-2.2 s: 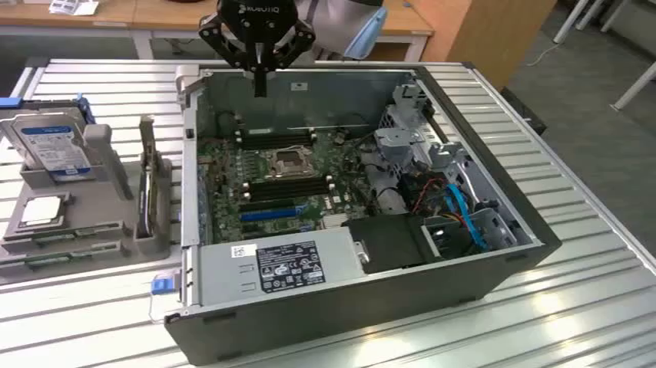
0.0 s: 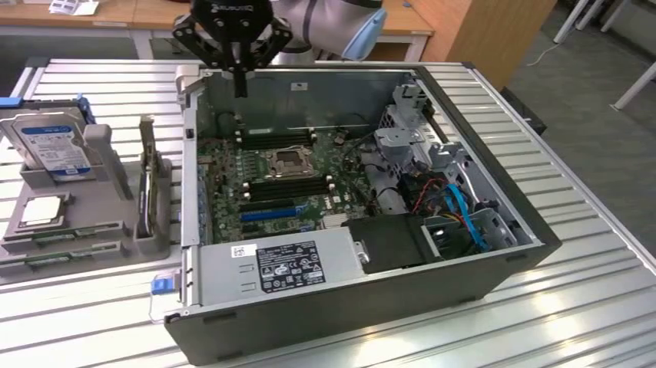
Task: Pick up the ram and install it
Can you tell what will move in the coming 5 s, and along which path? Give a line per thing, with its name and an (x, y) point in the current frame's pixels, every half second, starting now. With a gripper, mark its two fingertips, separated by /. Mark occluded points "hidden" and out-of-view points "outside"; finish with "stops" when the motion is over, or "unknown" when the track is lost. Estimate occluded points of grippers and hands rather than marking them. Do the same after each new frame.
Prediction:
gripper: (243, 93)/(242, 93) (225, 93)/(224, 93) (206, 94)/(205, 94) (186, 94)/(186, 94) (166, 94)/(166, 94) (146, 95)/(145, 95) (125, 96)/(124, 96) (102, 96)/(102, 96) (80, 97)/(79, 97) (56, 98)/(55, 98) (31, 100)/(30, 100)

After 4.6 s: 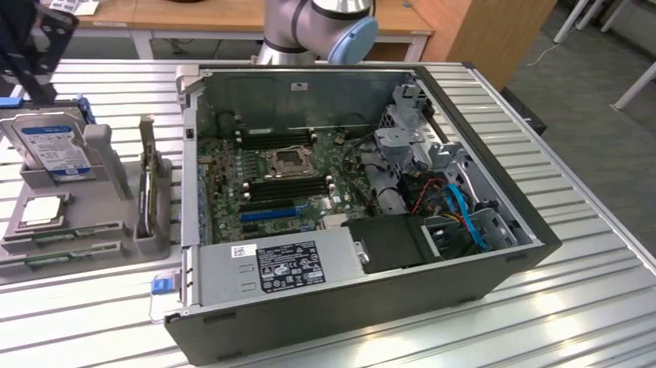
gripper: (51, 99)/(50, 99) (26, 100)/(25, 100) (22, 100)/(21, 100) stops

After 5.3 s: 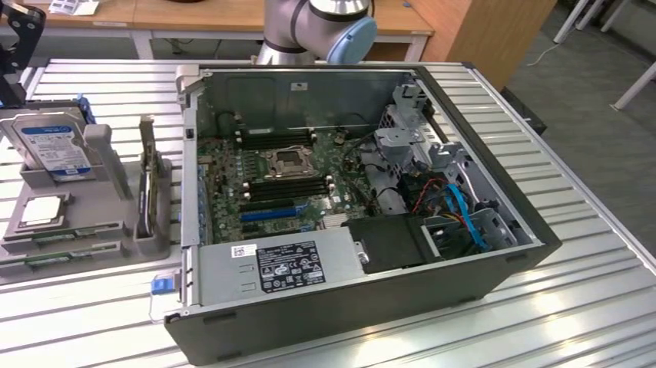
gripper: (20, 99)/(20, 99) (20, 99)/(20, 99) (21, 99)/(20, 99) (28, 99)/(12, 100) (27, 98)/(12, 100) (26, 98)/(11, 100) (25, 97)/(10, 100) (24, 97)/(8, 100) (21, 97)/(6, 101) stops

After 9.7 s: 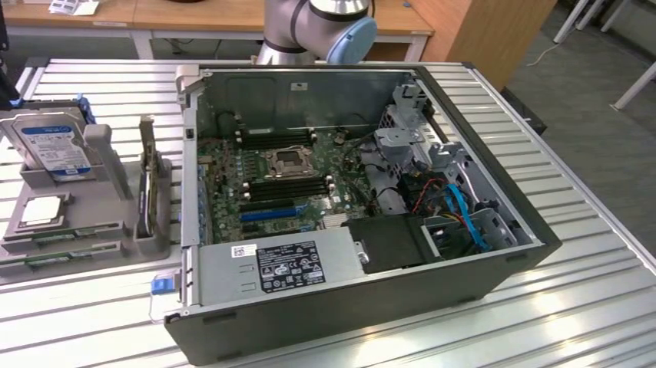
gripper: (10, 98)/(4, 106) (9, 98)/(4, 106) (8, 98)/(4, 106) (6, 102)/(2, 111) (1, 111)/outside outside outside (3, 132)/outside (8, 138)/(4, 147) (13, 144)/(9, 154) (17, 150)/(13, 160)

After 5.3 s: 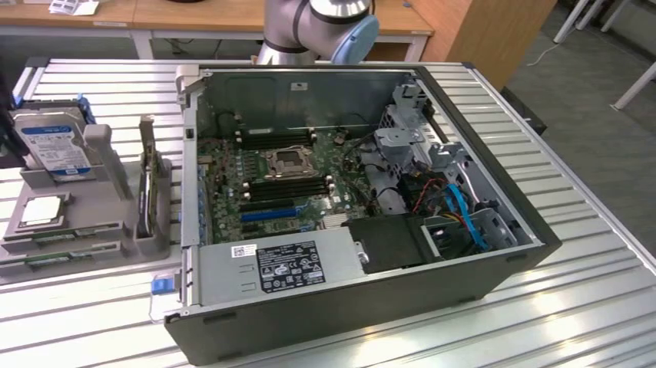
gripper: (20, 154)/(16, 163) (24, 160)/(20, 169) (28, 165)/(24, 174) (31, 171)/(28, 180) (35, 176)/(32, 185) (39, 181)/(36, 190) (42, 186)/(39, 195) (44, 196)/(41, 205) (44, 208)/(41, 218) (44, 221)/(42, 231) (46, 231)/(44, 241)

